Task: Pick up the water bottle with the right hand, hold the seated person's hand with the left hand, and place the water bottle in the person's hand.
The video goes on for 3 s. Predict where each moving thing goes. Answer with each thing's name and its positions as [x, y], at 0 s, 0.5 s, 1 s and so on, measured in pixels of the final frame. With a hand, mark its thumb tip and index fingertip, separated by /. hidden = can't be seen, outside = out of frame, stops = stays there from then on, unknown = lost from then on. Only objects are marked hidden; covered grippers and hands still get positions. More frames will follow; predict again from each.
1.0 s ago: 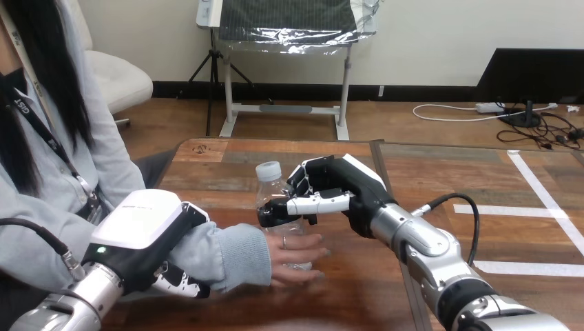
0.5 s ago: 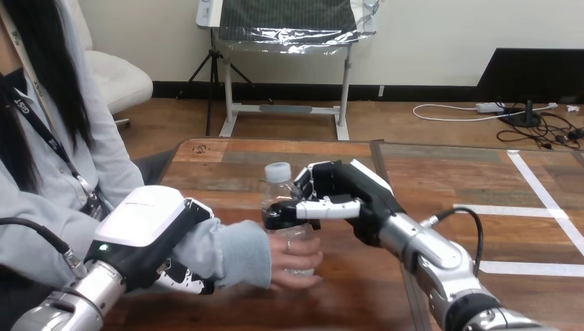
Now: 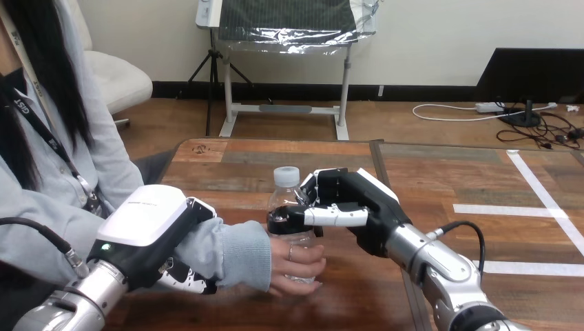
clear water bottle: [293, 226] [297, 221] [301, 214] [298, 209] [290, 208] [287, 206] [285, 205]
left robot hand: [212, 288]/[215, 224] [216, 283]/[220, 220] [220, 279]/[224, 215] [222, 278]/[228, 212] [226, 280]/[235, 206] [235, 281]/[239, 189] [241, 280]/[238, 175]
right robot hand: [272, 221]/[298, 197] [278, 215]/[304, 190] [286, 209]/[308, 182] [292, 206]/[304, 172] [297, 204]/[299, 162] [301, 189]/[301, 153] [303, 169]/[307, 149]
person's right hand: [285, 229]/[324, 249] [285, 222]/[326, 244] [287, 215]/[328, 237] [284, 212]/[327, 231] [278, 212]/[320, 228] [274, 209]/[316, 226] [271, 206]/[313, 226]

